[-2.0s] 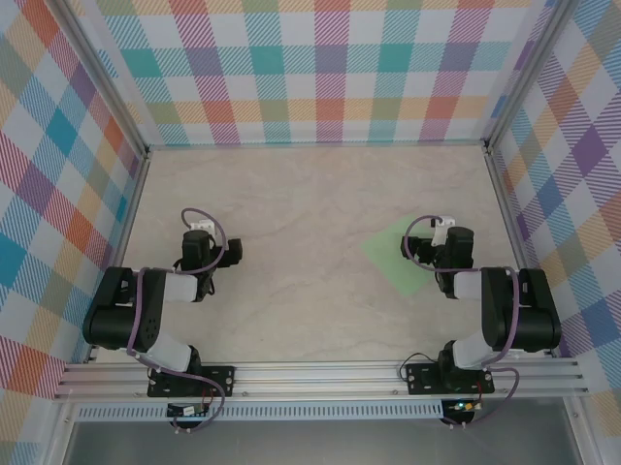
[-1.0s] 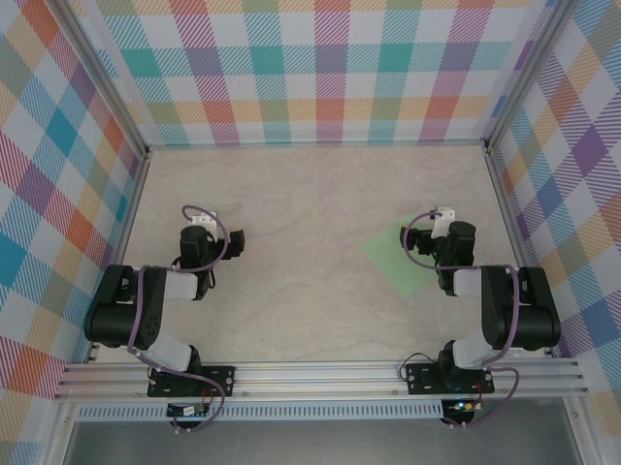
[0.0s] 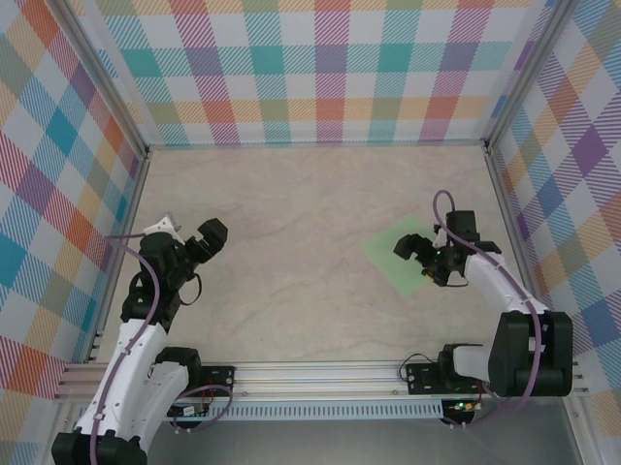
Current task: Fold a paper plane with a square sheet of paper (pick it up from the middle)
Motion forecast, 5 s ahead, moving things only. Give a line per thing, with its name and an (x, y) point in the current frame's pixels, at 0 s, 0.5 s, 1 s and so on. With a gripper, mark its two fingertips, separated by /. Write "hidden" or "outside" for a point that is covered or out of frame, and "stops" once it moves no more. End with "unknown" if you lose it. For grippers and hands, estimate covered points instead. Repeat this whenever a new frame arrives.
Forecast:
green paper sheet: (408, 254) (408, 254) (398, 252) (391, 255) (379, 258) (356, 263) (345, 266) (341, 267) stops
robot's left gripper: (196, 240)/(219, 223) (214, 266)/(233, 248) (218, 274)/(237, 255) (225, 286)/(243, 266) (227, 289)/(244, 268) (228, 293)/(246, 271) (242, 295)/(263, 276) (255, 289)/(280, 274) (245, 278)/(270, 263) (254, 274)/(279, 257) (260, 273)/(284, 256)
robot's right gripper: (397, 252)/(421, 271) (384, 268)/(407, 287) (359, 264)/(382, 283) (348, 251)/(378, 264) (348, 258)/(377, 266) (305, 272)/(335, 277) (321, 254)/(353, 260) (333, 262)/(363, 273) (328, 252)/(360, 257) (320, 263)/(354, 262) (320, 265)/(353, 265)

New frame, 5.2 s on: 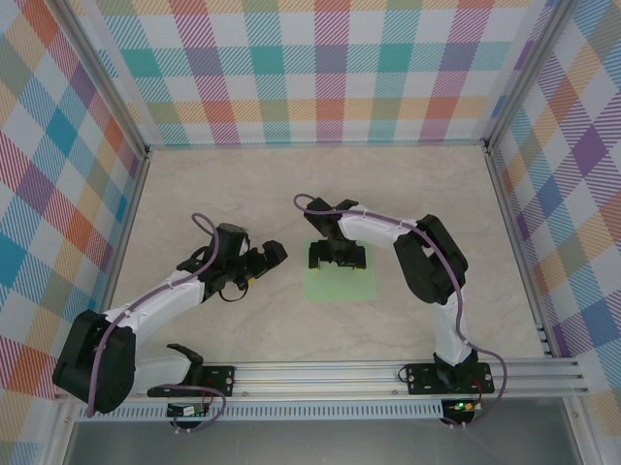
green paper sheet: (340, 269) (340, 269) (340, 269) (339, 269) (337, 269) (320, 257) (321, 271) (323, 276) stops
robot's left gripper: (260, 273)/(284, 256) (260, 273)/(284, 256) (259, 271)/(283, 254) (258, 271)/(283, 254) (256, 272)/(280, 255) (255, 275)/(279, 257) (266, 276)/(288, 257) (271, 281)/(294, 263) (285, 283)/(307, 268) (292, 284)/(313, 271) (293, 284)/(314, 271)
robot's right gripper: (320, 267)/(352, 268) (320, 267)/(353, 268) (322, 267)/(352, 268) (325, 267)/(350, 268) (330, 265)/(341, 265) (318, 250)/(327, 254) (322, 269)/(332, 276) (324, 269)/(336, 278) (328, 266)/(344, 277) (335, 269)/(349, 278) (328, 263)/(345, 273)

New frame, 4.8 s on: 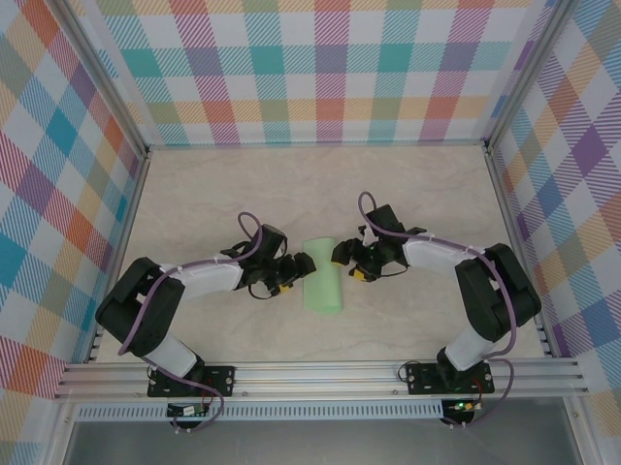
green paper sheet: (322, 276) (327, 285) (332, 285) (331, 282) (331, 281) (330, 280) (326, 275) (328, 276) (324, 277) (319, 279) (319, 280)
robot's left gripper: (293, 284)/(313, 272) (294, 283)/(314, 271) (302, 282)/(319, 271) (309, 287)/(327, 276) (314, 288)/(327, 278) (322, 282)/(323, 282) (318, 267)/(318, 267) (316, 273)/(316, 273) (311, 275)/(311, 275) stops
robot's right gripper: (333, 263)/(349, 273) (329, 271)/(344, 278) (334, 273)/(349, 281) (335, 269)/(349, 280) (336, 267)/(350, 279) (336, 266)/(352, 278) (338, 264)/(353, 272) (335, 267)/(351, 275) (332, 283)/(347, 291) (322, 288)/(338, 298) (323, 276)/(339, 284)

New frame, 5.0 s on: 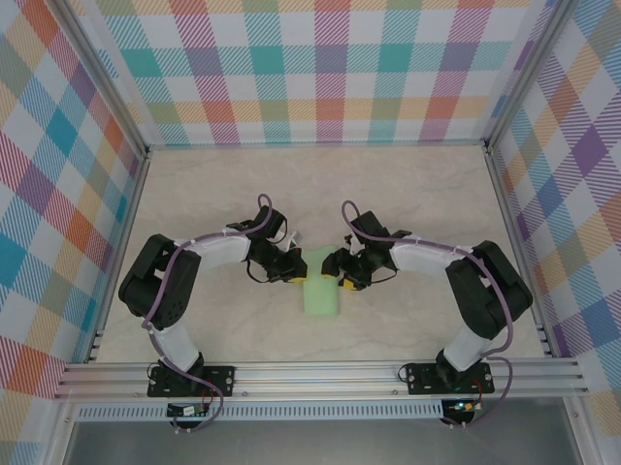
robot's left gripper: (306, 278)/(307, 278) (303, 274)/(311, 271) (267, 275)/(285, 267) (260, 277)/(278, 268) (260, 277)/(278, 268) (276, 279)/(284, 275) (301, 277)/(304, 276) (310, 274)/(310, 274) (316, 278)/(316, 278) stops

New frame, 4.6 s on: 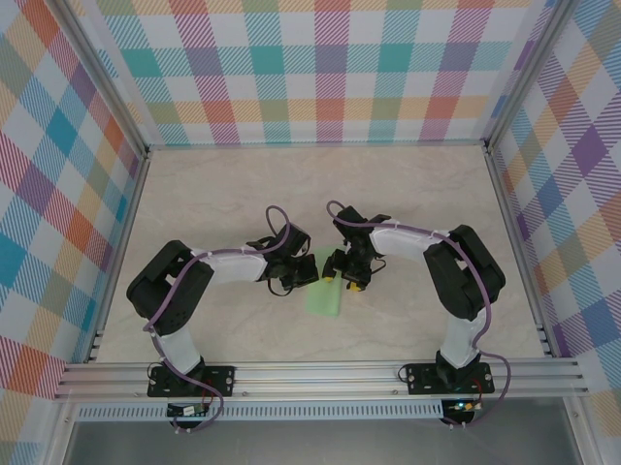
robot's right gripper: (329, 280)/(348, 287) (329, 281)/(348, 287) (329, 281)/(349, 288) (329, 282)/(348, 288) (328, 276)/(350, 283) (332, 272)/(334, 273) (331, 279)/(332, 280) (340, 291)/(341, 291) (334, 283)/(335, 283) (340, 297)/(342, 298) (336, 298)/(338, 299)

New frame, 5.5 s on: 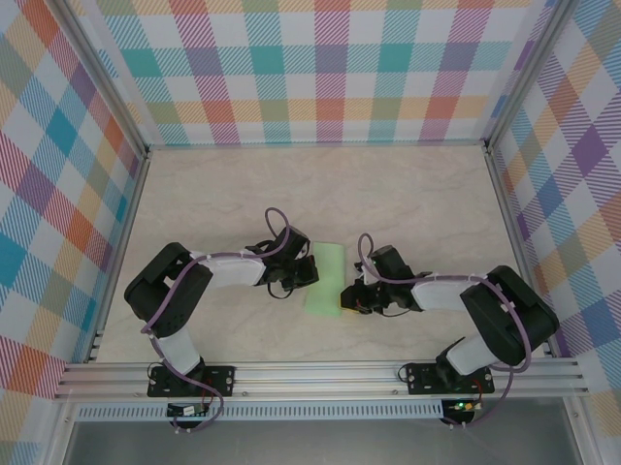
robot's right gripper: (338, 305)/(340, 306) (335, 307)/(337, 308) (332, 308)/(334, 308) (331, 313)/(333, 313) (331, 282)/(334, 283) (334, 284)/(336, 285) (331, 272)/(333, 273) (334, 276)/(336, 277) (334, 262)/(337, 263) (337, 270)/(339, 271) (336, 261)/(338, 262)

